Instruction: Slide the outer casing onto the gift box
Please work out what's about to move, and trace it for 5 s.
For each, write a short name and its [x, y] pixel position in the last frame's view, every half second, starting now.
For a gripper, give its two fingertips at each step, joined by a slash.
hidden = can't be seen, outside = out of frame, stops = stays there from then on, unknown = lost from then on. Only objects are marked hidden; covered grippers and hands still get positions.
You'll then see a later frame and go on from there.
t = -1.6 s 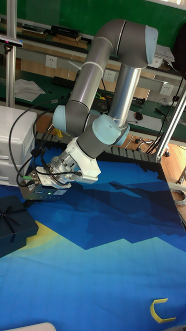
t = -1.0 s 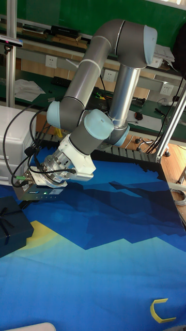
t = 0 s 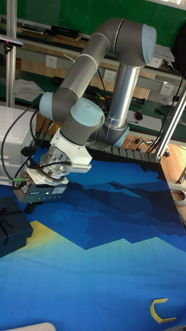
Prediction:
black two-finger gripper: [25, 213]/[29, 213] [22, 213]/[26, 213] [21, 213]/[25, 213] [23, 212]/[27, 213] [25, 212]/[29, 213] [24, 215]/[28, 216] [23, 217]/[27, 218] [20, 216]/[25, 217] [18, 215]/[22, 216] [16, 213]/[20, 214] [15, 210]/[19, 211]

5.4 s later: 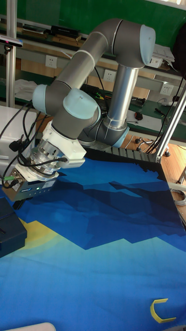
black two-finger gripper: [14, 208]/[18, 209] [8, 214]/[11, 214] [3, 219]/[5, 220] [0, 223]/[2, 223] [0, 224]/[2, 225] [1, 222]/[3, 223] [8, 213]/[13, 214] [33, 211]/[37, 211] [58, 208]/[62, 208] [72, 207]/[76, 208] [69, 213]/[74, 213]

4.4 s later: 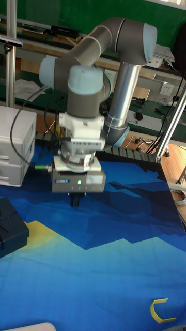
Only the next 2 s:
black two-finger gripper: [72, 206]/[77, 207] [69, 212]/[74, 212] [67, 217]/[71, 217] [66, 213]/[70, 213] [67, 197]/[71, 197]

